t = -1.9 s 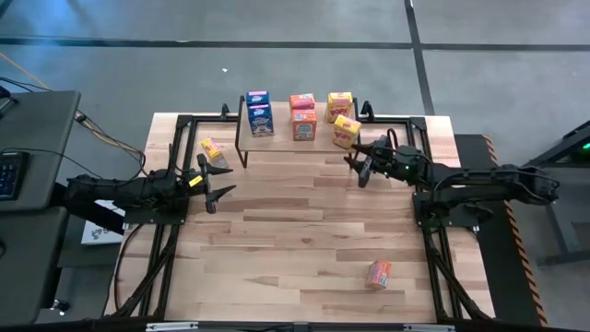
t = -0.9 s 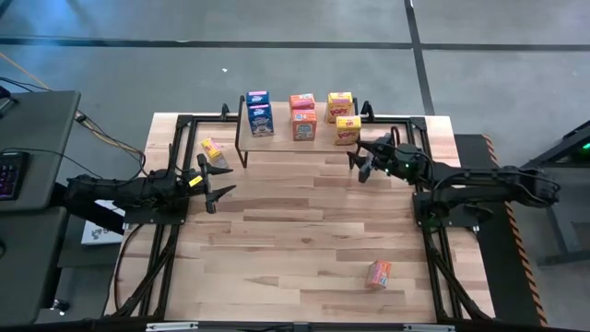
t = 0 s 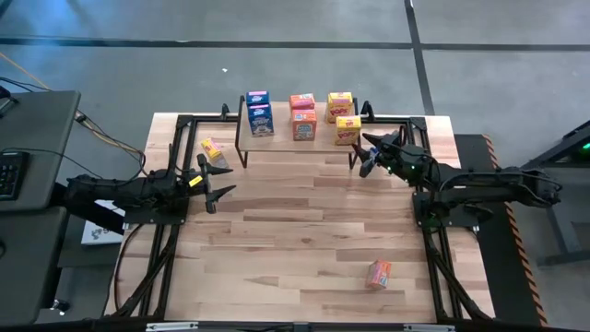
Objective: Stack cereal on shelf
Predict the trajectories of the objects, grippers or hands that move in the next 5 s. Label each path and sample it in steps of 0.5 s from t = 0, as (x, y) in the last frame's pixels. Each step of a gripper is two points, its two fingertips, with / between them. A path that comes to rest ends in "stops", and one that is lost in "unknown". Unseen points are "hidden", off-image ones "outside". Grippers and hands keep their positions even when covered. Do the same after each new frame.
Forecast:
robot's right gripper: (352, 144)/(361, 134) (347, 145)/(355, 136) (346, 144)/(354, 134) (346, 143)/(355, 133) (350, 151)/(357, 141) (340, 156)/(347, 146) (334, 151)/(342, 141) (334, 148)/(342, 139) (335, 144)/(344, 135) (329, 143)/(337, 134) (327, 148)/(335, 138)

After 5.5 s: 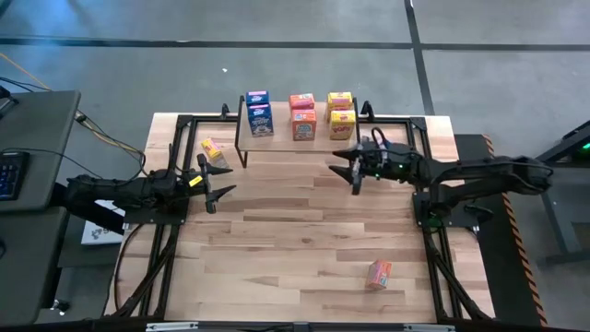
robot's right gripper: (328, 165)/(332, 153) (339, 183)/(340, 168) (345, 201)/(343, 186) (346, 186)/(349, 172) (356, 203)/(365, 199) (372, 242)/(387, 240) (383, 257)/(399, 259) (375, 269)/(391, 271) (379, 264)/(396, 265) (375, 269)/(392, 270) (376, 268)/(392, 269)

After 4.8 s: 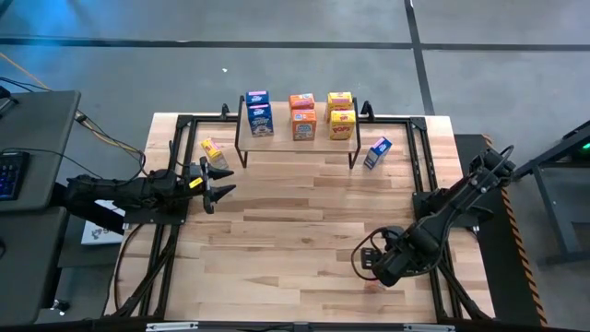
robot's right gripper: (376, 269)/(393, 270) (375, 270)/(391, 271) (377, 269)/(393, 269) (372, 263)/(388, 260) (374, 258)/(391, 256) (371, 271)/(388, 271) (375, 278)/(382, 263) (375, 275)/(371, 257) (377, 277)/(367, 261) (380, 287)/(368, 273) (380, 288)/(368, 274)

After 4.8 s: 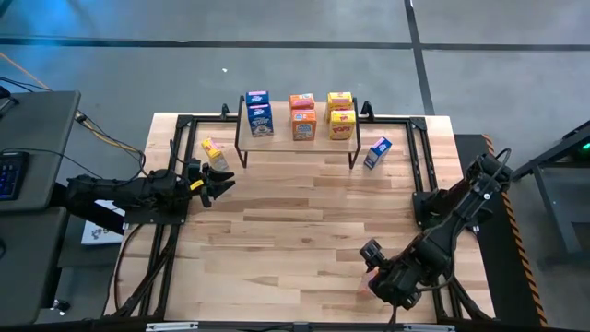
orange cereal box: (372, 282) (372, 282) (372, 282) (372, 282) (372, 282) (372, 283) (365, 280) (337, 255) (311, 206) (301, 163) (299, 152)
robot's right gripper: (381, 288)/(368, 273) (380, 291)/(367, 277) (379, 291)/(367, 278) (379, 294)/(367, 281) (378, 294)/(366, 281) (376, 292)/(368, 283) (369, 286)/(363, 276) (345, 266)/(341, 255) (313, 210)/(312, 199) (300, 153)/(301, 142) (299, 147)/(301, 137)

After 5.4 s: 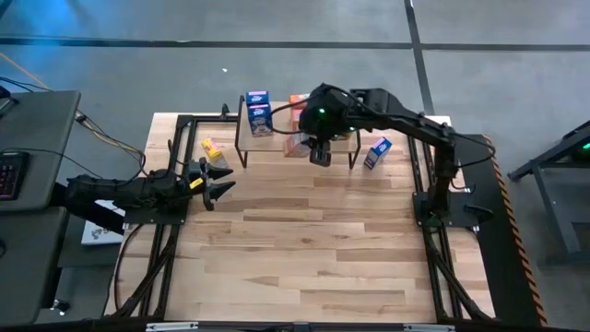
orange cereal box: (298, 144) (302, 142) (304, 138) (304, 132) stops
robot's right gripper: (304, 143)/(305, 133) (306, 145)/(306, 135) (304, 140)/(305, 131) (301, 135)/(302, 126) (301, 135)/(301, 126) (301, 135)/(302, 121) (299, 132)/(300, 117) (301, 128)/(302, 112) (327, 137)/(330, 122) (352, 142)/(357, 128) (357, 157)/(363, 145)

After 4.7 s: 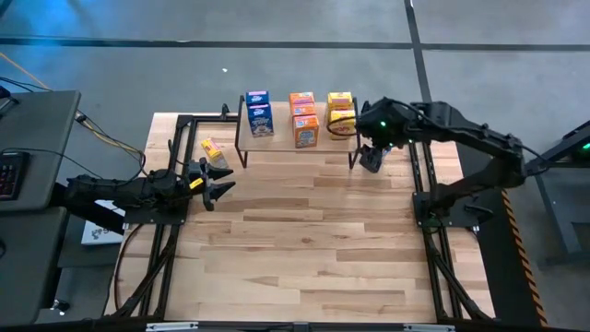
robot's left gripper: (233, 172)/(236, 182) (233, 172)/(236, 182) (233, 172)/(236, 182) (233, 172)/(236, 183) (233, 173)/(236, 183) (233, 173)/(236, 183) (230, 164)/(233, 174) (210, 144)/(216, 150) (201, 133)/(210, 137) (202, 126)/(213, 129) (210, 133)/(221, 131)
robot's right gripper: (356, 150)/(362, 136) (353, 165)/(359, 153) (347, 181)/(351, 168) (355, 187)/(358, 176) (358, 193)/(359, 181) (363, 187)/(364, 174) (369, 184)/(370, 170) stops

